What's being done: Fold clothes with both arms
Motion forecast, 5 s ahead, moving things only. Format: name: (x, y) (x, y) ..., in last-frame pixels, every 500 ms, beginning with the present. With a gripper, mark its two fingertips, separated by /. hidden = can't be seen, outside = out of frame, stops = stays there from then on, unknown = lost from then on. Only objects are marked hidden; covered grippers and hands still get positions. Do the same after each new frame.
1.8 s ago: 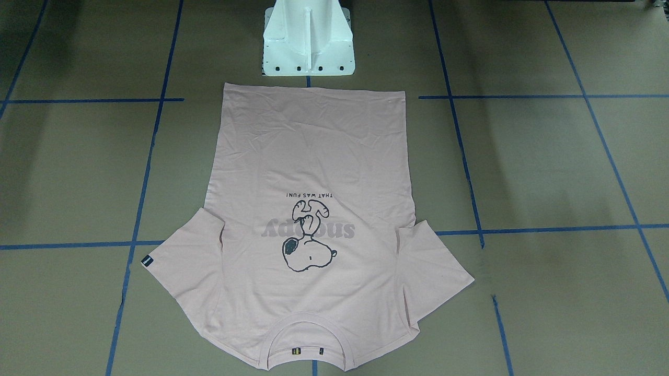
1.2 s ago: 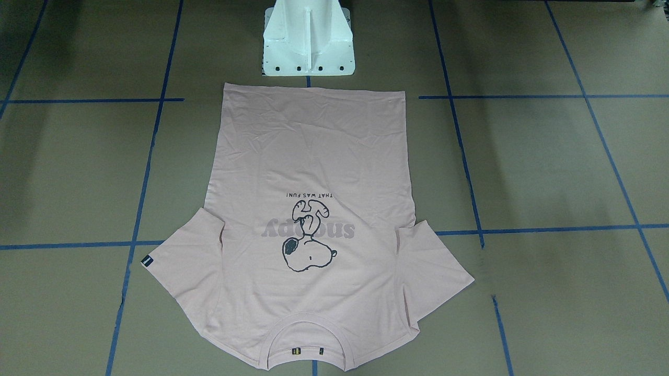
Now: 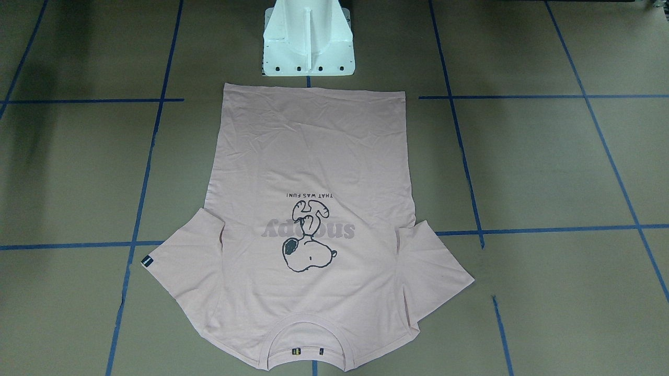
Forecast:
robot's left gripper: outside outside/(656, 197) (665, 225)/(614, 196) (658, 225)/(608, 195) stops
robot's right gripper: outside outside (71, 254)/(26, 256) (132, 268)/(105, 268) (151, 269)/(126, 269) (158, 265)/(135, 265) (159, 264)/(139, 264) (152, 264)/(150, 264) (162, 255)/(161, 255) (215, 256)/(215, 256) (235, 270)/(235, 270)

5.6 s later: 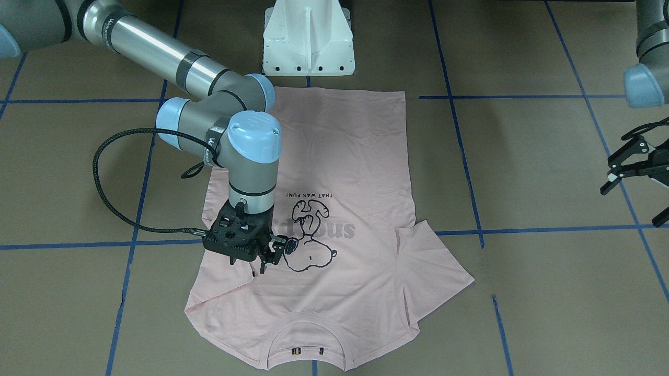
robot's left gripper: (642, 224)/(594, 195) (558, 241)/(516, 219) (506, 266)/(478, 258) (484, 283)/(461, 278) (479, 284)/(460, 281) (476, 283)/(459, 280) (471, 281)/(458, 279) (462, 279)/(461, 279) (445, 267)/(444, 267) (384, 246)/(384, 246) (379, 257)/(364, 257)
robot's right gripper: (264, 271)/(233, 263) (216, 272)/(169, 269) (136, 262)/(89, 269) (122, 258)/(75, 266) (119, 255)/(73, 263) stops

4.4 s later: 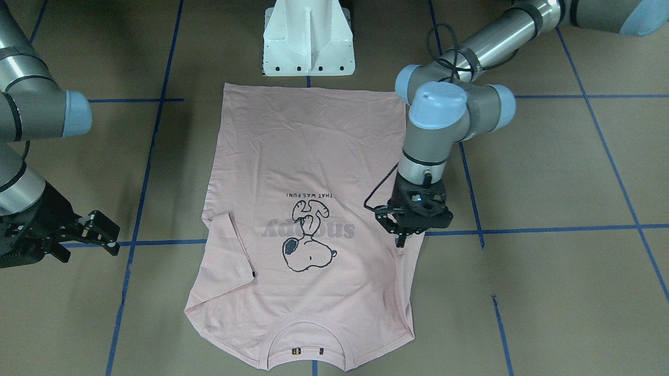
robot's left gripper: (399, 246)/(399, 246) (373, 257)/(371, 257) (386, 233)/(350, 227) (399, 166)/(360, 155) (405, 120)/(372, 110) (409, 102)/(386, 98) (408, 95)/(389, 94) (408, 96)/(392, 95) stops
robot's right gripper: (117, 253)/(70, 260) (118, 253)/(72, 261) (142, 233)/(98, 238) (208, 142)/(170, 142) (236, 90)/(205, 88) stops

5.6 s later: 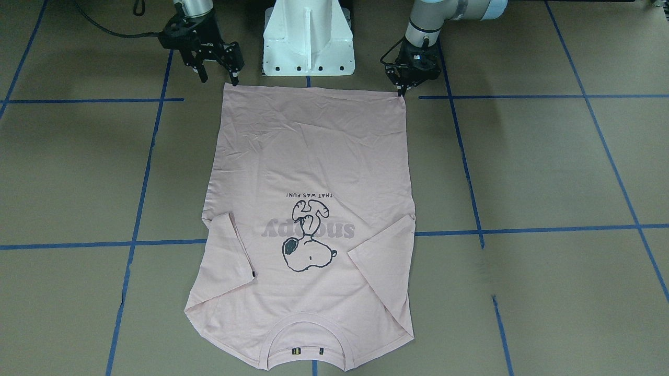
pink Snoopy T-shirt: (307, 227) (307, 227) (307, 227) (307, 227) (307, 227) (307, 227) (306, 209) (303, 176) (301, 148) (302, 169) (302, 191)
robot's left gripper: (400, 96)/(399, 96) (399, 96)/(398, 96) (397, 95)/(396, 95) (395, 93)/(395, 93) (395, 93)/(395, 93) (395, 93)/(395, 93) (391, 91)/(390, 91) (389, 52)/(388, 51) (392, 2)/(391, 2) (397, 43)/(396, 42) (404, 106)/(403, 106)
robot's right gripper: (235, 85)/(207, 82) (234, 84)/(211, 79) (233, 85)/(216, 79) (237, 87)/(222, 82) (235, 89)/(224, 85) (232, 91)/(224, 89) (226, 92)/(226, 92) (213, 62)/(213, 62) (190, 15)/(190, 14) (200, 48)/(199, 48) (190, 116)/(189, 116)

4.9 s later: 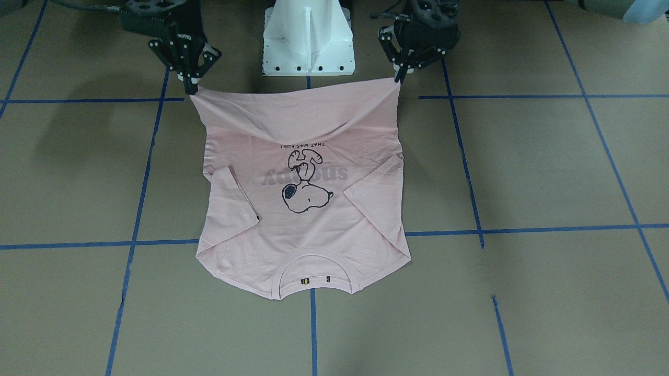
pink Snoopy T-shirt: (302, 187) (304, 211) (305, 215) (306, 218) (306, 219) (306, 219) (306, 219) (306, 219) (306, 219) (306, 219) (312, 222)
robot's left gripper: (401, 92)/(400, 92) (418, 170)/(418, 170) (421, 221)/(420, 221) (425, 251)/(424, 251) (443, 247)/(415, 242) (455, 204)/(417, 194) (421, 163)/(399, 158) (407, 155)/(390, 152) (406, 155)/(393, 153) (406, 155)/(395, 153) (400, 154)/(400, 154)
robot's right gripper: (192, 104)/(191, 104) (189, 175)/(189, 175) (187, 224)/(187, 224) (188, 255)/(188, 255) (204, 264)/(187, 260) (201, 240)/(158, 236) (196, 231)/(152, 229) stops

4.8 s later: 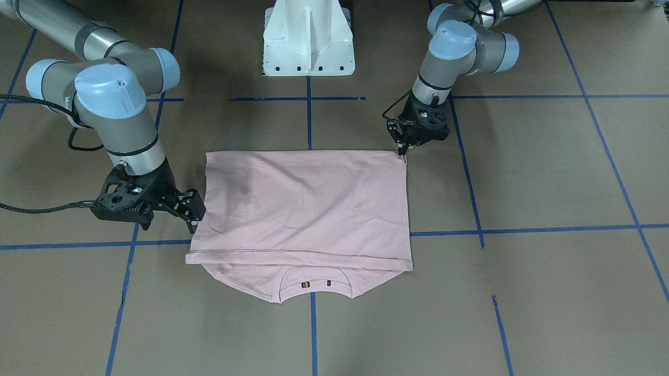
pink Snoopy T-shirt: (306, 219) (319, 225) (331, 230) (344, 236) (371, 266) (380, 277) stops
robot's left gripper: (404, 155)/(397, 154) (402, 154)/(402, 154) (441, 185)/(441, 185) (476, 263)/(475, 263) (503, 336)/(502, 336) (517, 328)/(484, 319) (524, 319)/(477, 306) stops
robot's right gripper: (194, 232)/(151, 229) (193, 232)/(150, 229) (193, 231)/(150, 228) (193, 232)/(150, 229) (194, 231)/(151, 228) (231, 231)/(192, 225) (284, 233)/(252, 225) (295, 221)/(267, 213) (298, 218)/(274, 212) (295, 220)/(275, 214) (296, 220)/(281, 216)

